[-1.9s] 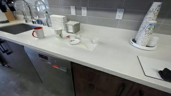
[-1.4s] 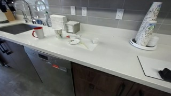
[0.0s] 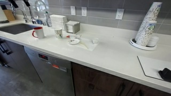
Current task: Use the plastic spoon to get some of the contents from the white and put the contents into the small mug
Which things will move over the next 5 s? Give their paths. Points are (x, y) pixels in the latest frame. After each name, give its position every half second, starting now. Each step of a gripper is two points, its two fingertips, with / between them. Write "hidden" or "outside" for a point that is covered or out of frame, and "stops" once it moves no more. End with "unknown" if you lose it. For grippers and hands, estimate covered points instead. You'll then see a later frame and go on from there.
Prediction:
gripper: (28, 6)/(17, 8) (50, 7)/(37, 8) (63, 16)/(50, 16) (73, 29)/(60, 28) (73, 29)/(61, 28) (76, 29)/(64, 29) (82, 35)/(73, 35) (86, 40)/(77, 41) (86, 39)/(77, 40) (87, 40)/(79, 42) (87, 42)/(79, 44)

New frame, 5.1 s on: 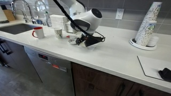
cream plastic spoon: (84, 45) (84, 45) (85, 44) (86, 42) (85, 40) (81, 38) (78, 38) (78, 38) (77, 39) stops
gripper: (87, 42)/(79, 45) (87, 43)/(80, 45) (86, 44)/(83, 45) (85, 44)/(84, 44) (85, 38)/(84, 39) (80, 38)/(79, 39) stops

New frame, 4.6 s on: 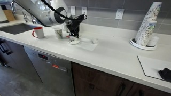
cream plastic spoon: (77, 39) (76, 39) (76, 39) (75, 39) (74, 39) (73, 40) (72, 40) (72, 41) stops
gripper: (79, 37)/(78, 38) (78, 38)/(78, 39) (77, 37)/(77, 38) (76, 38)/(76, 39) (76, 38)/(75, 38) (75, 38)/(74, 39) (74, 39)/(73, 40) (73, 40)/(72, 41) (73, 41)/(72, 41) stops

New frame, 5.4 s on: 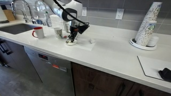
cream plastic spoon: (72, 42) (72, 42) (74, 41) (75, 39) (78, 35) (87, 32) (93, 34) (95, 35) (96, 35) (97, 35) (96, 34)
gripper: (73, 41)/(72, 42) (73, 41)/(73, 42) (75, 40)/(74, 41) (75, 39)/(75, 40) (79, 35)/(78, 35) (88, 31)/(87, 32) (94, 33)/(93, 34) (96, 35)/(95, 36) (97, 35)/(96, 36) (98, 34)/(97, 35) (97, 33)/(97, 34)

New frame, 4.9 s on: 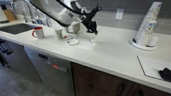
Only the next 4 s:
cream plastic spoon: (96, 34) (95, 33) (90, 33) (86, 36) (84, 39) (84, 42) (84, 44) stops
gripper: (97, 33)/(97, 34) (96, 31)/(95, 32) (91, 32)/(90, 33) (86, 36)/(85, 36) (83, 38)/(82, 39) (85, 42)/(84, 42) (86, 41)/(81, 42) (83, 36)/(73, 36) (73, 33)/(61, 33)

